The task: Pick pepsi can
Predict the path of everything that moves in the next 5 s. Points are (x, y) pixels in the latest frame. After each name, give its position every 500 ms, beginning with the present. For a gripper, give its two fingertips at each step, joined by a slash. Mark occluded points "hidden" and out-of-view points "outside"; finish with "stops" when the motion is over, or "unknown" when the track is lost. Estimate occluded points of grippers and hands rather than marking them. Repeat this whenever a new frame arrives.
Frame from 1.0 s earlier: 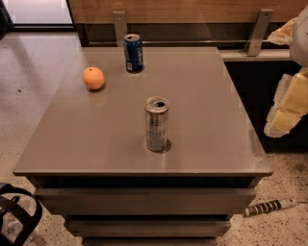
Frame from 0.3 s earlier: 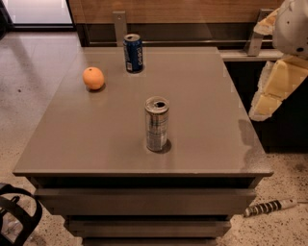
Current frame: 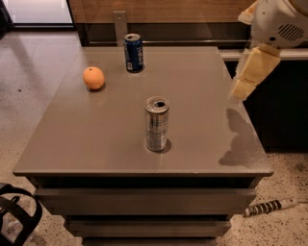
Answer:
robot gripper: (235, 98)/(240, 18) (212, 85)/(233, 15) (192, 72)/(222, 12) (177, 66)/(207, 15) (172, 69)/(202, 19) (157, 77)/(186, 31) (141, 86)/(169, 44) (135, 82)/(164, 46) (132, 75)/(161, 42) (125, 74)/(152, 42) (118, 73)/(143, 42)

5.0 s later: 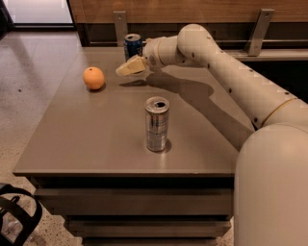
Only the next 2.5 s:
blue pepsi can: (133, 53) (130, 54) (124, 56) (123, 56) (122, 55) (121, 55)
robot gripper: (118, 73)/(143, 42) (116, 68)/(134, 46) (118, 63)/(126, 52) (117, 63)/(124, 52) (115, 63)/(123, 51) (115, 62)/(122, 51)

